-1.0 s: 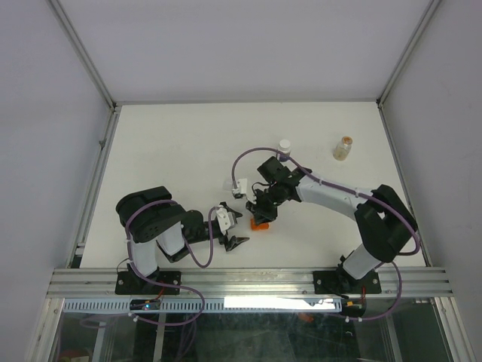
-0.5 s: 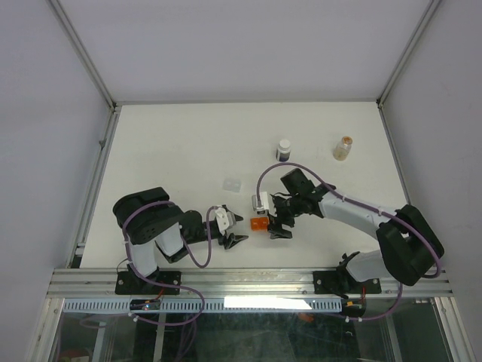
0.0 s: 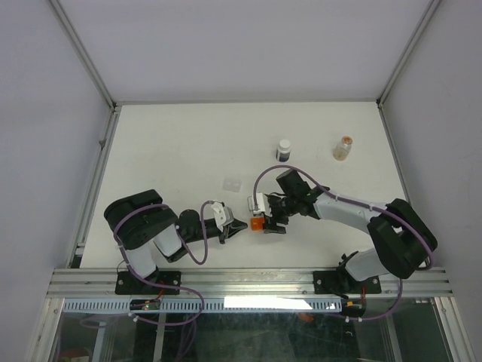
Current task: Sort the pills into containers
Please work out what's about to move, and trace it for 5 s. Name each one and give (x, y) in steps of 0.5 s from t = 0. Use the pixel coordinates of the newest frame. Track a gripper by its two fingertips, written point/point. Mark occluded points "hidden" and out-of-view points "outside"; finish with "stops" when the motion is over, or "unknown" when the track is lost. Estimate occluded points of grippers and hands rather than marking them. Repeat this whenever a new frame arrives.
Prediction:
robot's left gripper: (248, 225)/(248, 226) (252, 221)/(252, 222) (257, 214)/(257, 214) (258, 218)/(258, 218) (256, 217)/(257, 218) (257, 223)/(257, 224) (259, 218)/(259, 219) (258, 224)/(258, 225) (257, 220)/(257, 221) (258, 225)/(259, 225) (249, 214)/(253, 220)

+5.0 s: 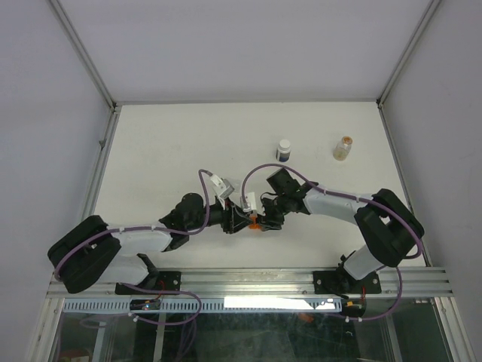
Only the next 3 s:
orange pill box: (258, 222) (272, 205) (315, 188) (337, 190) stops
robot's left gripper: (249, 215)/(253, 221) (233, 212)/(242, 219) (227, 202)/(243, 216) (226, 196)/(241, 211) (217, 162)/(232, 175) (201, 116)/(218, 126) (190, 114)/(208, 128)
robot's right gripper: (262, 229)/(260, 219) (275, 211)/(277, 201) (322, 192)/(329, 184) (341, 196)/(353, 188) (343, 156)/(367, 141) (351, 115)/(381, 104) (356, 112)/(388, 106)

